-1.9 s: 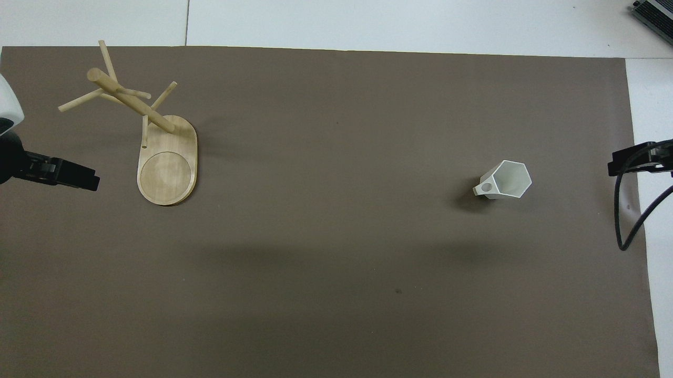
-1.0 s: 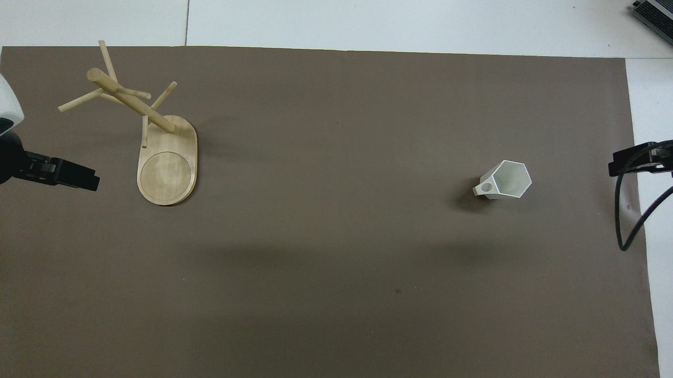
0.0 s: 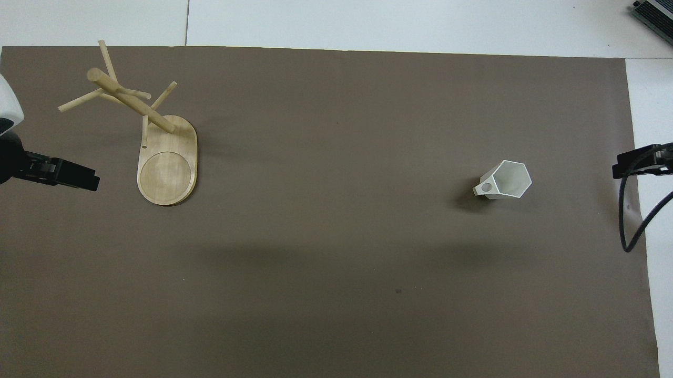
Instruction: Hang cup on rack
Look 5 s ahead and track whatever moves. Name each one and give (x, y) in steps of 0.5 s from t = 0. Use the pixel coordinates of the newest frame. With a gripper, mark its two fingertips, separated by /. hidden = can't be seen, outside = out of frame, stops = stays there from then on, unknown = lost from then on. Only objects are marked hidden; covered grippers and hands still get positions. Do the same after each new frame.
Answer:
robot's right gripper: outside/(619, 172) outside/(619, 173) outside/(619, 173) outside/(619, 173) outside/(619, 173) outside/(622, 173) outside/(623, 171) outside/(624, 158) (643, 150)/(590, 149) (610, 156)/(563, 155) (566, 157)/(524, 156)

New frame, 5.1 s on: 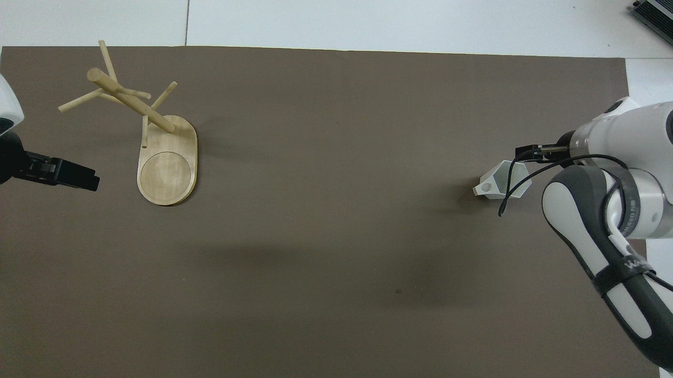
robot's right gripper: (562, 157)/(521, 156) (549, 161)/(510, 161) (548, 162)/(508, 163) (553, 159)/(513, 161) (558, 161)/(518, 164) (556, 166)/(517, 171) (552, 168)/(514, 173) (543, 170)/(517, 173) (540, 170)/(518, 172) (532, 171)/(514, 171) (518, 172)/(517, 172)

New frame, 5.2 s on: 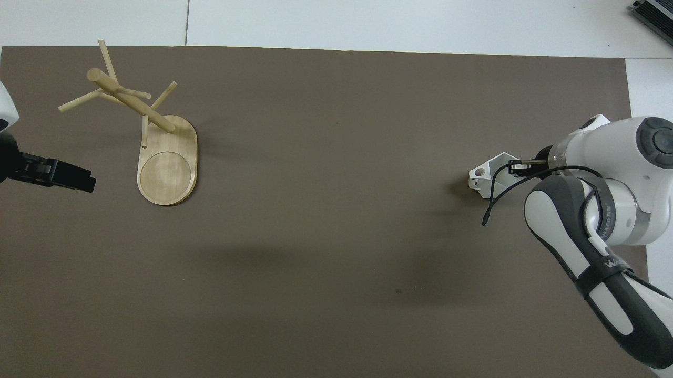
white hexagonal cup: (496, 175) (496, 175) (493, 173) (482, 163) (460, 152) (412, 143) (362, 130) (348, 125) (335, 119) (325, 117) (322, 113)
robot's left gripper: (88, 184)/(33, 175) (88, 184)/(33, 175) (88, 184)/(33, 175) (88, 184)/(33, 175) (88, 184)/(33, 175) (88, 184)/(33, 175) (91, 186)/(37, 173) (111, 181)/(72, 149) (159, 192)/(136, 144) (200, 213)/(190, 158) (226, 226)/(221, 169)
robot's right gripper: (518, 172)/(517, 172) (518, 172)/(516, 172) (518, 172)/(516, 172) (514, 160)/(512, 160) (483, 149)/(481, 149) (427, 140)/(426, 140) (396, 126)/(395, 126) (375, 127)/(374, 127) (359, 118)/(358, 118) (354, 118)/(352, 117) (341, 112)/(339, 111)

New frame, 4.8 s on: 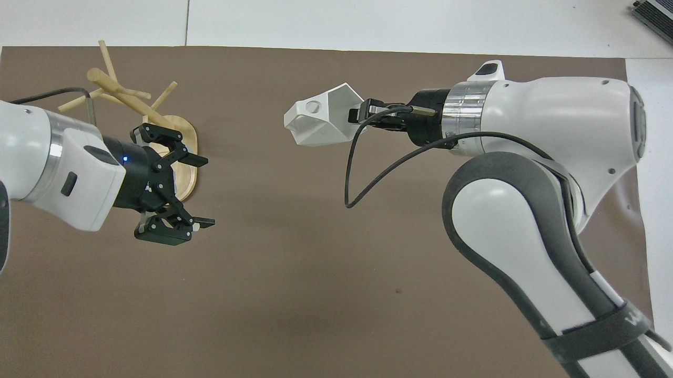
white hexagonal cup: (325, 116) (314, 115) (282, 138) (279, 148) (275, 157) (274, 163) (279, 166) (281, 164) stops
robot's left gripper: (208, 220)/(202, 164) (243, 231)/(238, 173) (233, 214)/(224, 158) (218, 204)/(208, 150) (237, 199)/(227, 147) (248, 191)/(235, 142) (269, 197)/(255, 149) (276, 196)/(262, 150) (280, 191)/(268, 154) (280, 190)/(268, 154) (274, 185)/(261, 149)
robot's right gripper: (353, 115)/(352, 115) (326, 117)/(324, 117) (313, 139)/(311, 138) (309, 146)/(307, 146) (303, 153)/(301, 153) (302, 157)/(301, 158) (305, 157)/(303, 157) (306, 156)/(304, 156) (308, 155)/(306, 155) (318, 152)/(301, 151) (360, 136)/(324, 130)

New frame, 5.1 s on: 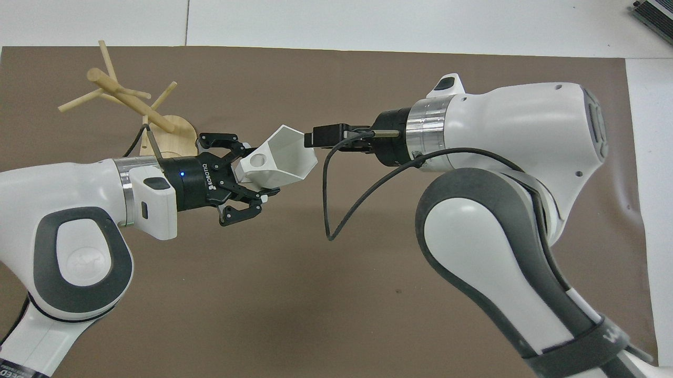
white hexagonal cup: (278, 159) (254, 138) (231, 123) (218, 115) (187, 95) (177, 94) (167, 95) (161, 98) (158, 102) (154, 101) (153, 101)
robot's left gripper: (270, 181)/(257, 146) (252, 166)/(233, 136) (239, 148)/(215, 128) (225, 133)/(199, 118) (209, 119)/(183, 111) (200, 114)/(175, 112) (191, 111)/(167, 113) (186, 113)/(164, 119) (180, 112)/(161, 123) (179, 111)/(160, 123) (180, 114)/(157, 129)
robot's right gripper: (379, 129)/(343, 121) (492, 116)/(455, 107) (548, 126)/(508, 116) (588, 131)/(542, 127) (621, 137)/(572, 132) (636, 139)/(584, 133) (641, 138)/(588, 132) stops

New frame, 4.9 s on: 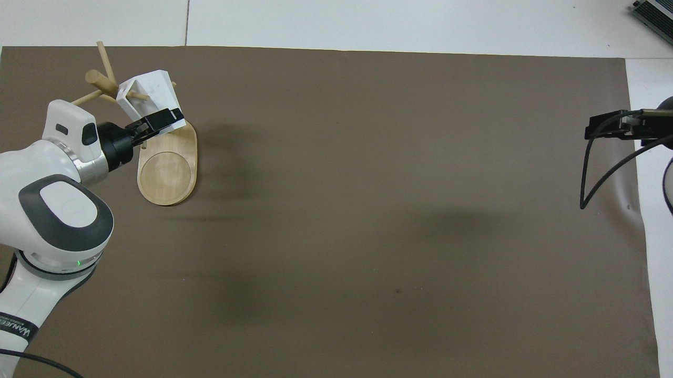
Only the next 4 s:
robot's left gripper: (179, 112)/(159, 124) (173, 118)/(145, 131) (158, 128)/(122, 131) (129, 152)/(84, 139) (79, 164)/(24, 145) (62, 174)/(4, 154) stops

